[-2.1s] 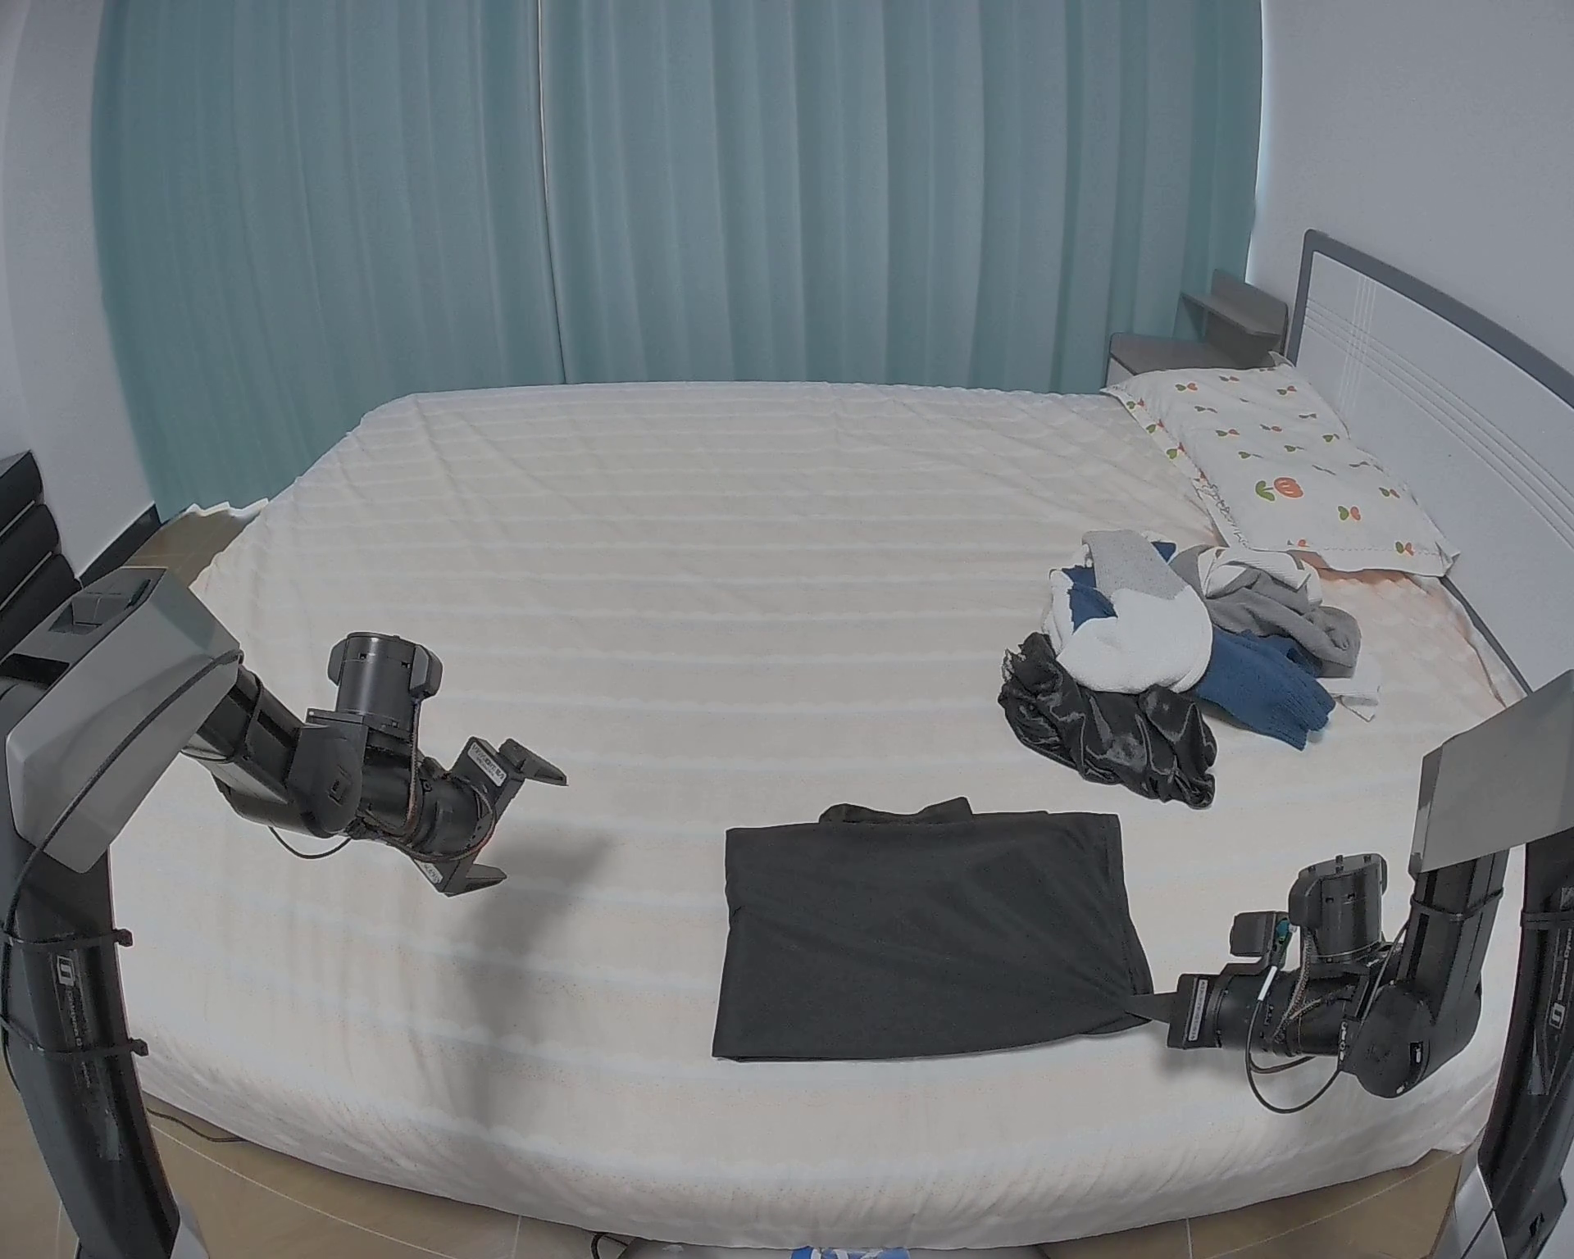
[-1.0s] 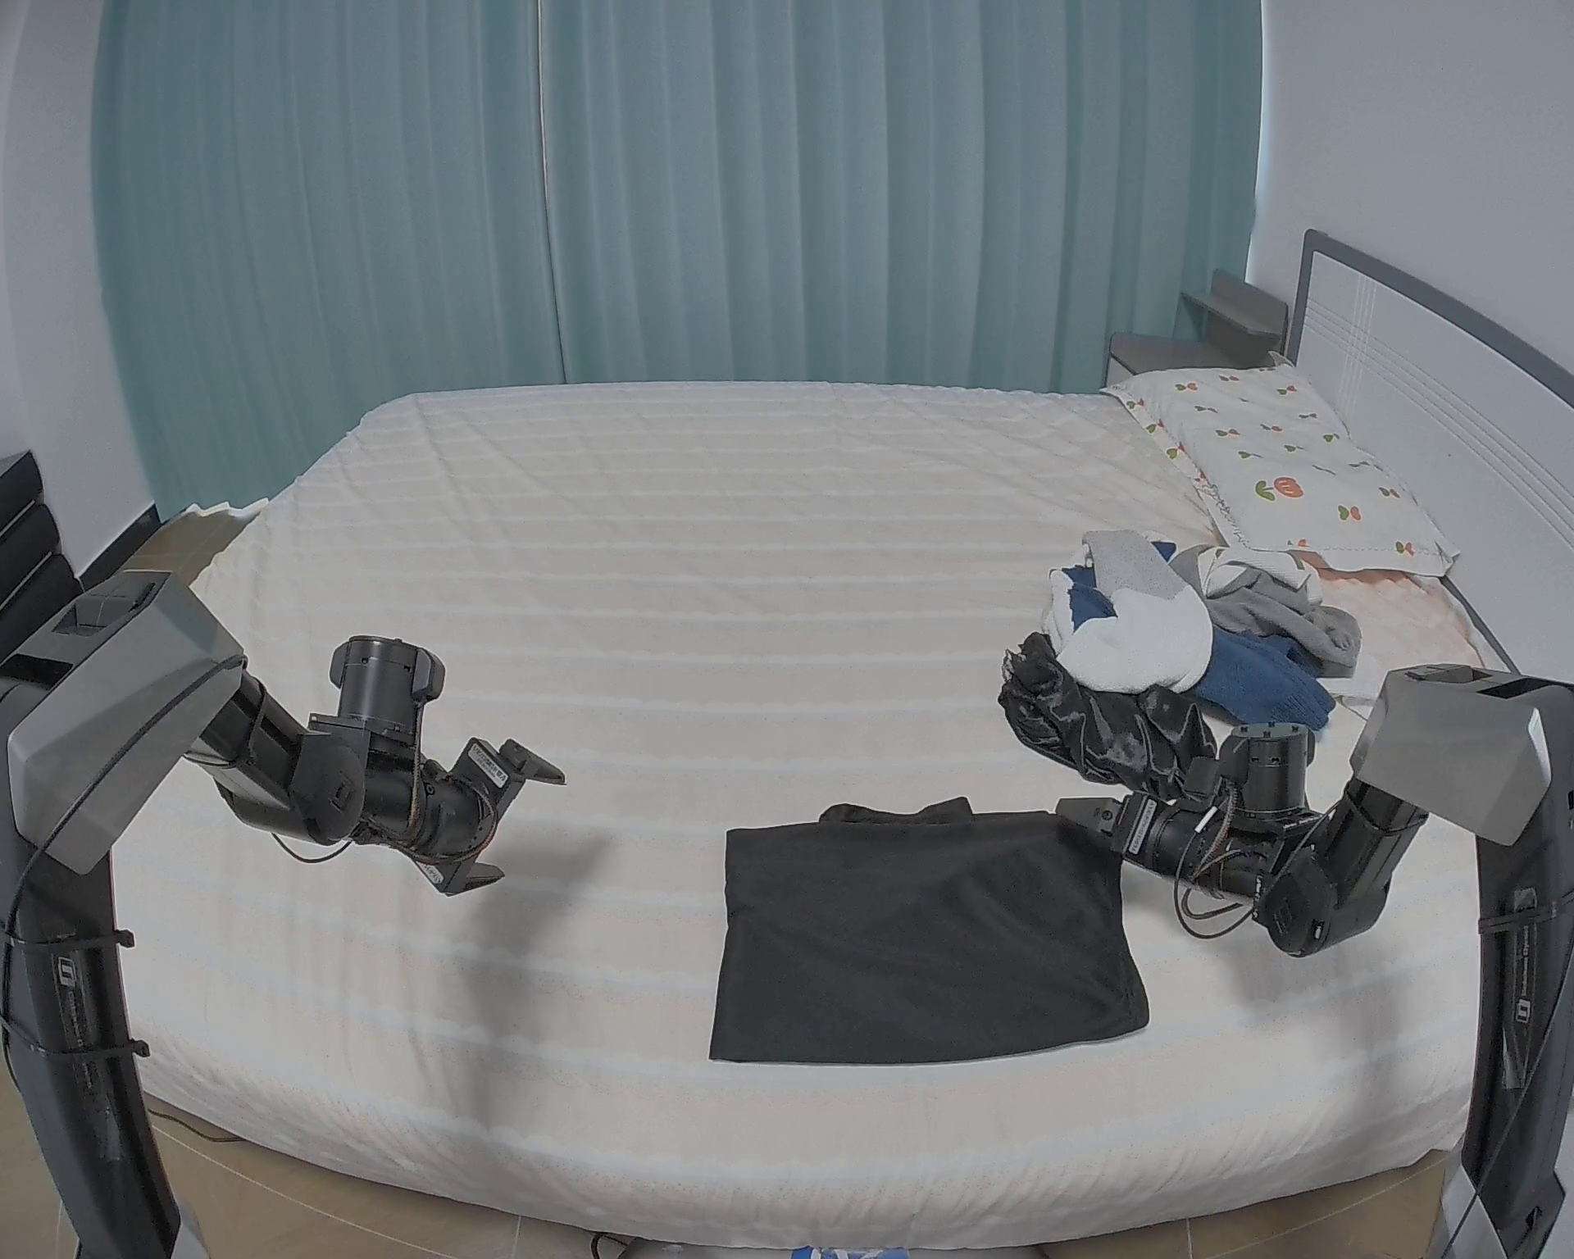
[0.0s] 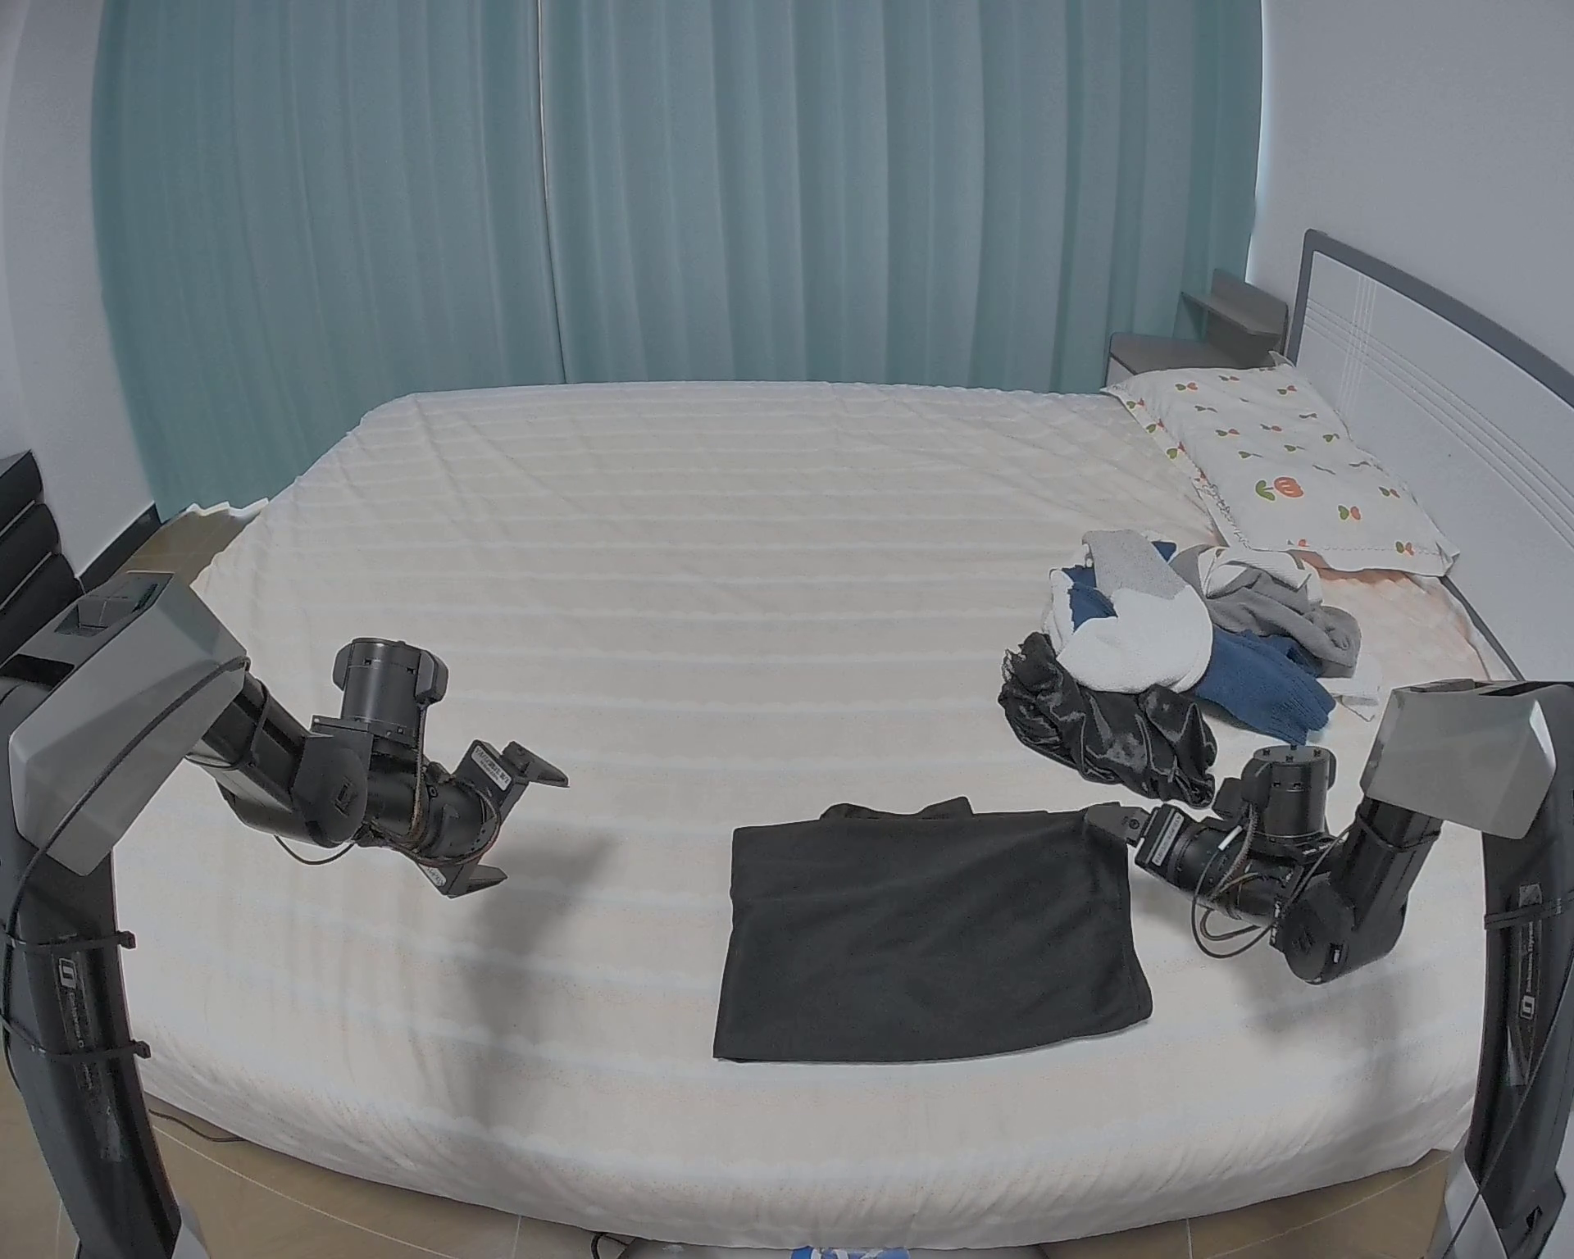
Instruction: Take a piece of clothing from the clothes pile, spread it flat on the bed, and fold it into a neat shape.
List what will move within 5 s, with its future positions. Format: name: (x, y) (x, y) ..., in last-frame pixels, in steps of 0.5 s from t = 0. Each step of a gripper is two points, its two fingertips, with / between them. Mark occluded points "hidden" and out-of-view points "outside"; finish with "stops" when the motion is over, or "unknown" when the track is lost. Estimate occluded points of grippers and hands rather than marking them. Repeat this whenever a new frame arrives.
black garment: (930, 934) (926, 916) (922, 898) (829, 901) (772, 910) (762, 912) stops
robot's left gripper: (506, 871)/(565, 781) (508, 871)/(567, 781) (508, 868)/(567, 778) (510, 868)/(569, 779) (513, 865)/(572, 776) (530, 861)/(606, 804) (561, 900)/(643, 867) (591, 895)/(648, 876) (607, 883)/(613, 880) (593, 878)/(599, 875) (578, 882)/(584, 878)
robot's right gripper: (1095, 805)/(1157, 848) (1142, 798)/(1189, 860) (1138, 804)/(1186, 866) (1131, 813)/(1179, 874) (1129, 823)/(1178, 883) (1127, 828)/(1177, 888) (1120, 835)/(1171, 893) stops

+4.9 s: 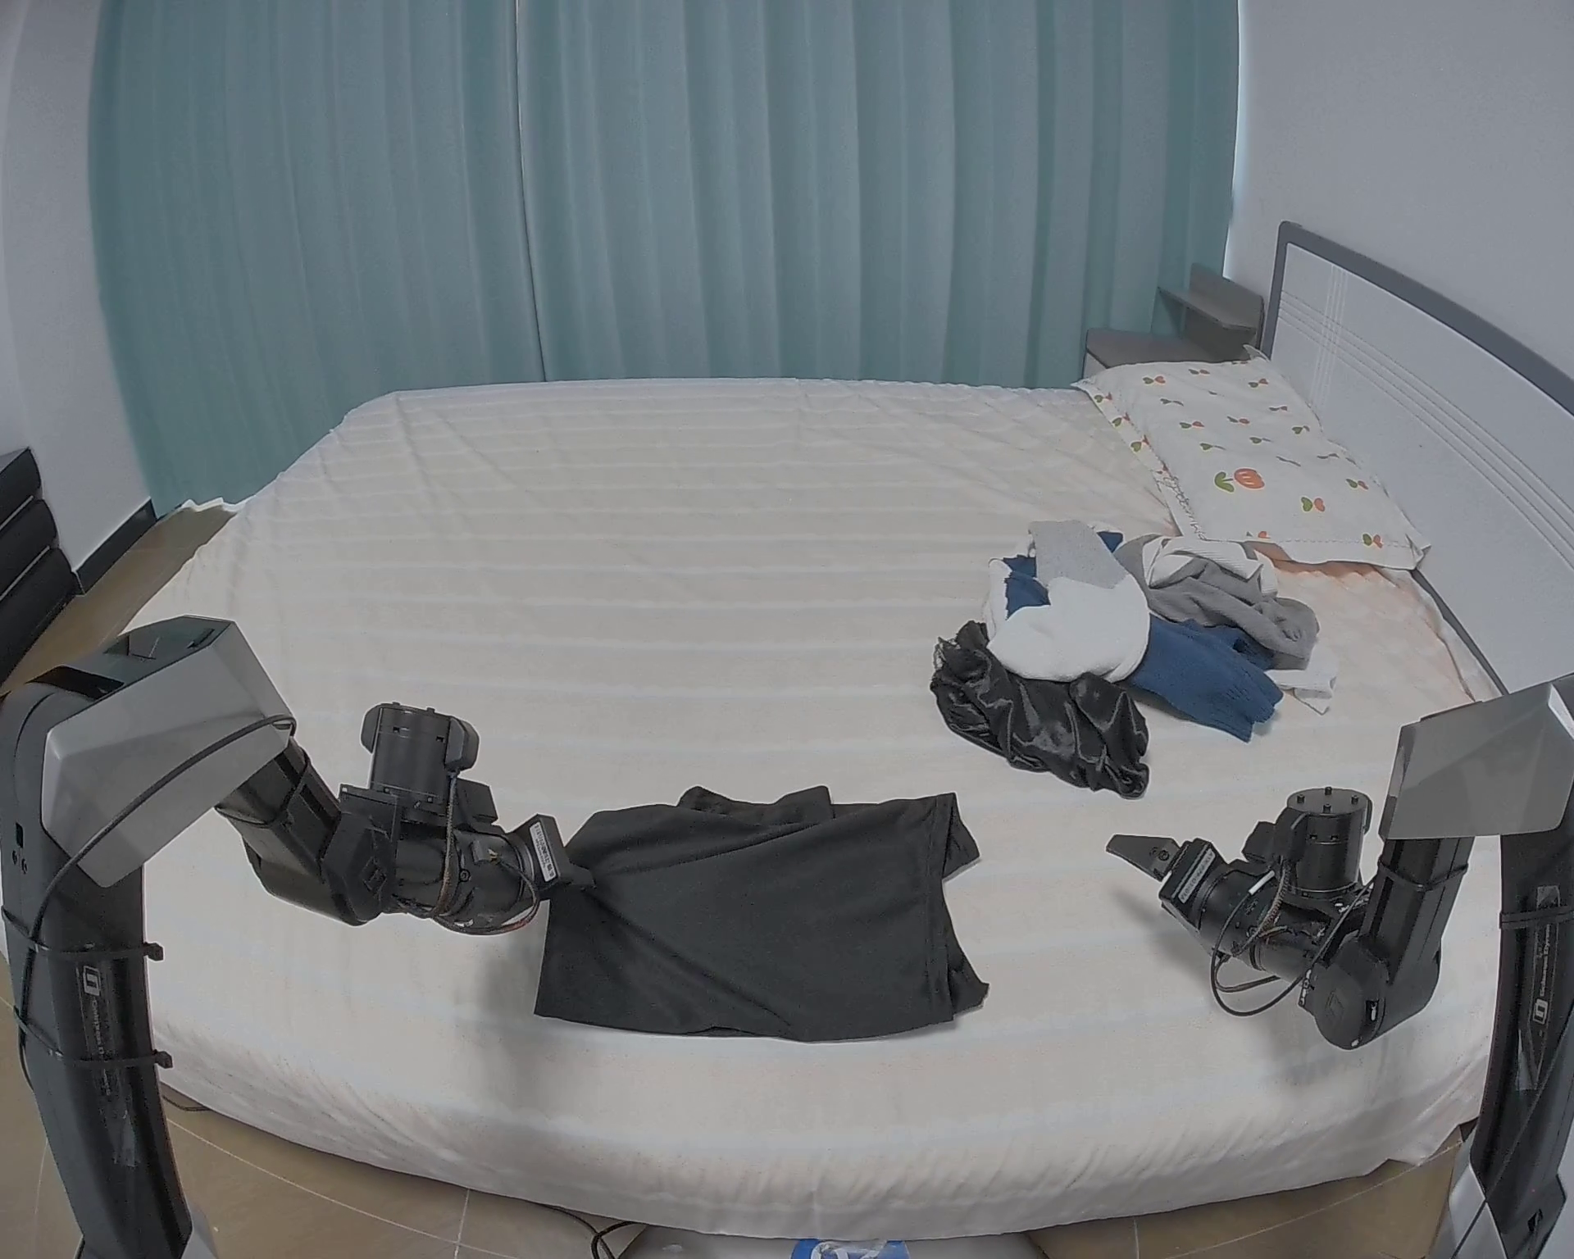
black garment: (755, 917) (748, 927) (748, 932) (753, 944) (750, 949) (750, 949) (749, 948) stops
robot's left gripper: (581, 881)/(587, 877) (572, 889)/(578, 885) (569, 894)/(575, 890) (556, 916)/(585, 899) (543, 859)/(617, 802) (566, 868)/(637, 815) (570, 844)/(574, 841) (567, 834)/(572, 830) (568, 839)/(572, 835) (558, 837)/(562, 834) (554, 853)/(576, 836)
robot's right gripper: (1116, 835)/(1168, 893) (1115, 835)/(1167, 892) (1115, 835)/(1166, 893) (1112, 837)/(1164, 894) (1088, 845)/(1143, 900) (1030, 840)/(1091, 891) (990, 843)/(1057, 885) (922, 810)/(995, 850) (903, 807)/(948, 828) (944, 788)/(949, 790) (925, 779)/(961, 796)

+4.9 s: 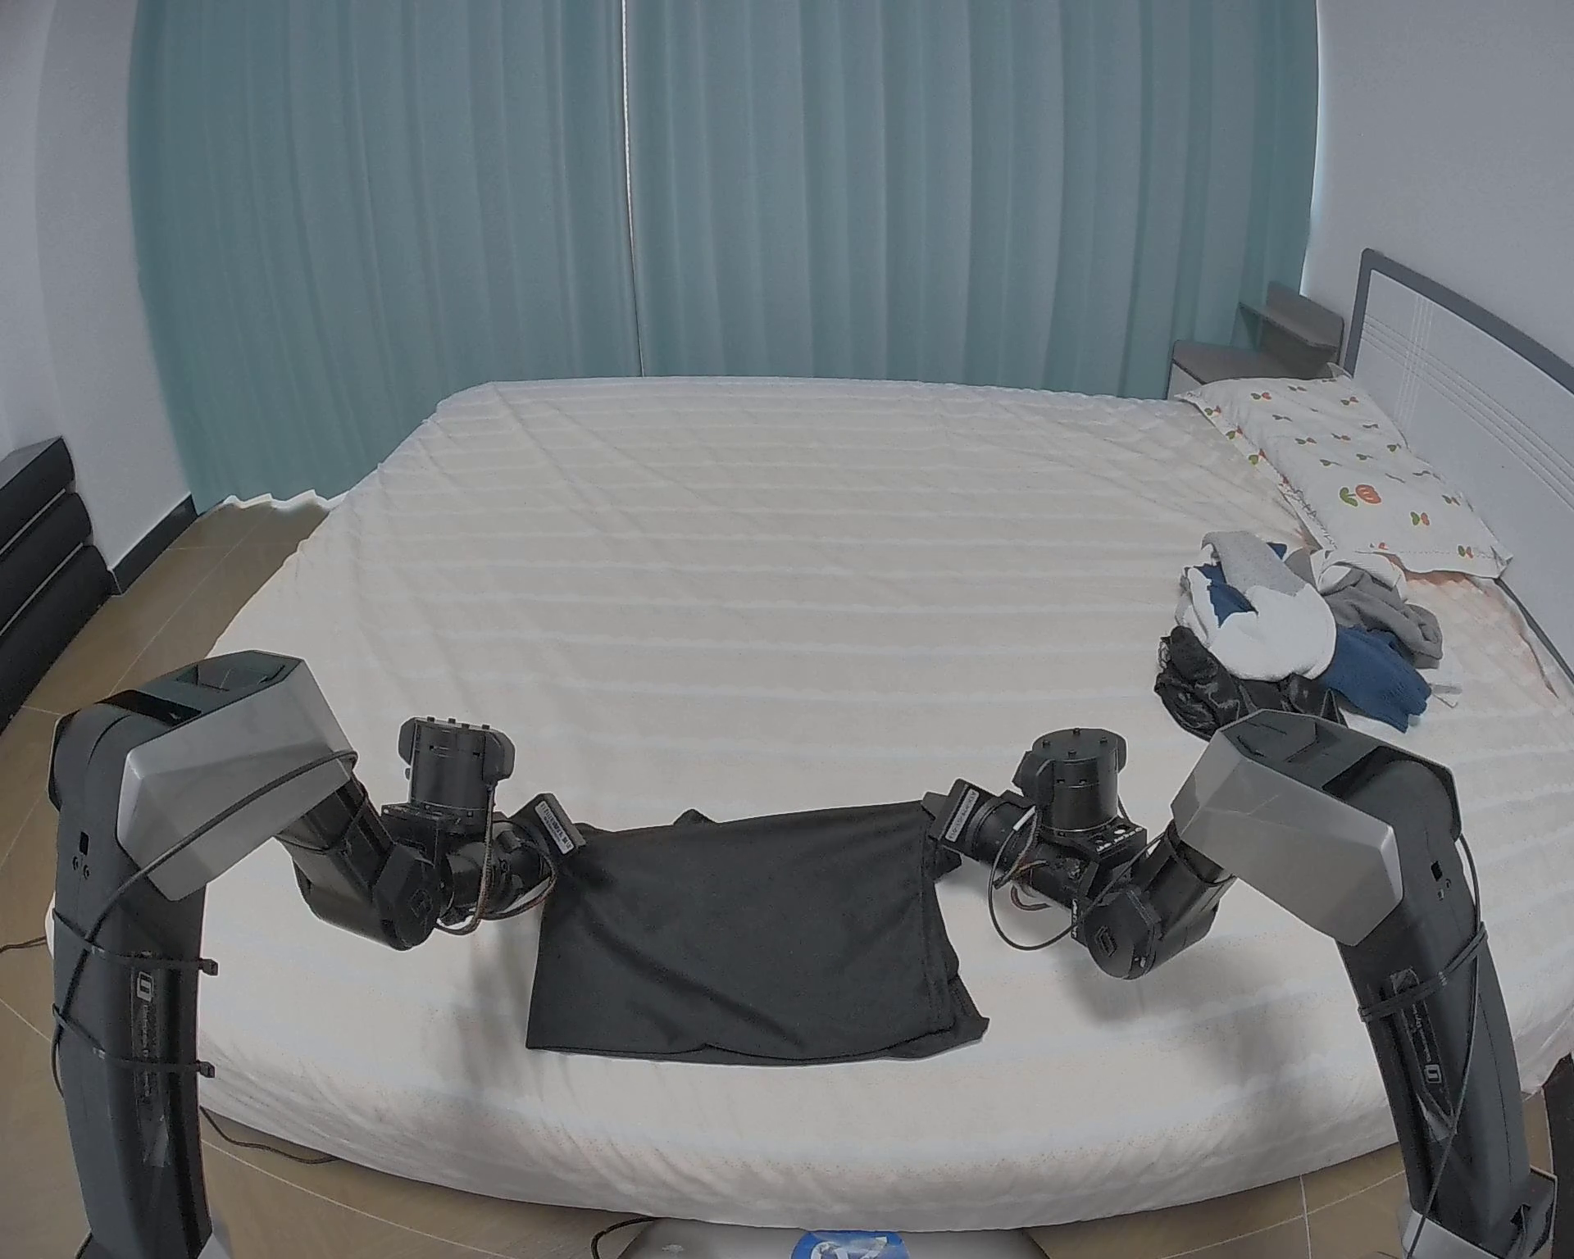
robot's left gripper: (561, 846)/(568, 841) (524, 875)/(599, 815) (505, 860)/(564, 785) (500, 852)/(558, 776) (500, 852)/(557, 776) (500, 853)/(558, 777) (500, 852)/(557, 776) (500, 850)/(558, 774) (500, 850)/(557, 774) (499, 851)/(557, 775) (457, 798)/(515, 715)
robot's right gripper: (938, 786)/(950, 791) (932, 794)/(1009, 827) (907, 915)/(991, 934) (878, 966)/(957, 974) (932, 986)/(937, 986) (930, 994)/(972, 996) (915, 858)/(1000, 879) (898, 782)/(948, 798) (940, 784)/(944, 785) (913, 772)/(993, 803) (1045, 796)/(1127, 833)

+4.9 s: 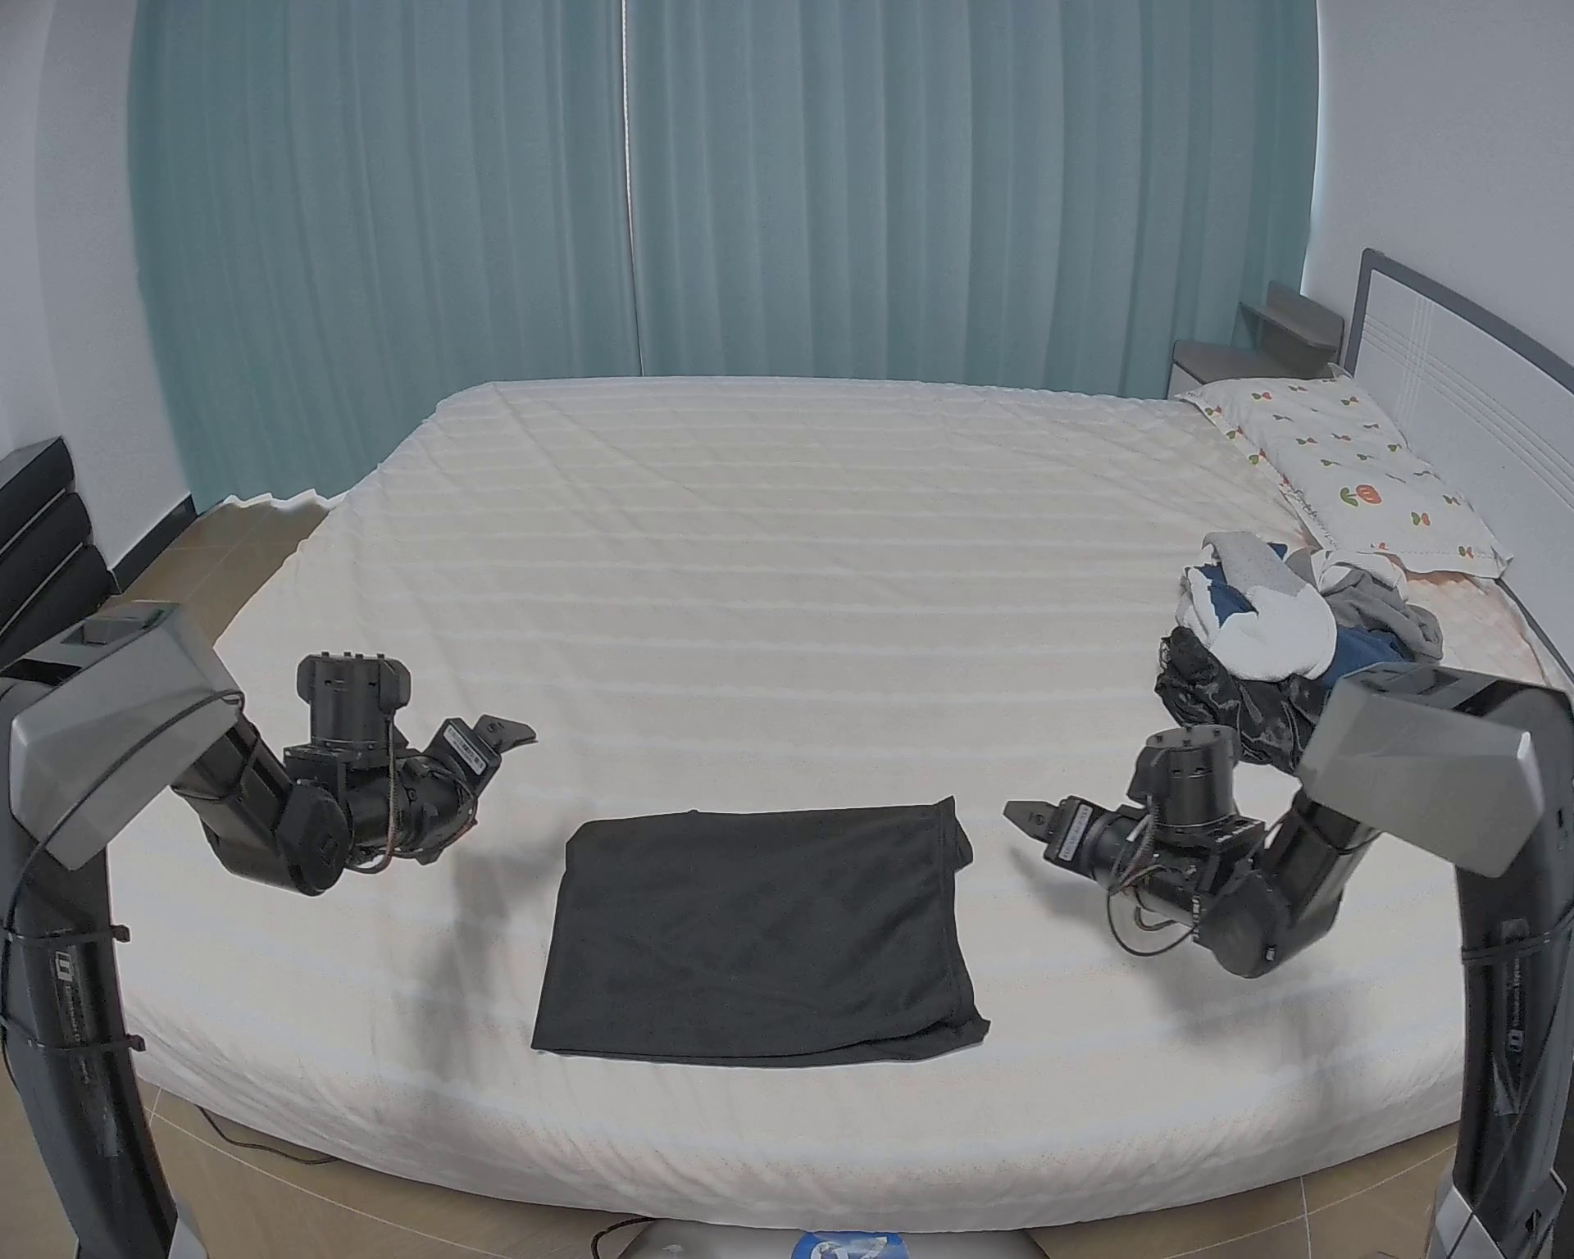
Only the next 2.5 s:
robot's left gripper: (474, 817)/(531, 736) (339, 727)/(406, 637) (149, 727)/(220, 644) (23, 887)/(84, 853) (44, 1040)/(134, 1061) (67, 1048)/(177, 1101)
robot's right gripper: (1012, 799)/(1093, 834) (1198, 753)/(1277, 793) (1382, 863)/(1447, 868) (1455, 1027)/(1521, 985) (1473, 1063)/(1558, 999) (1458, 1085)/(1555, 998)

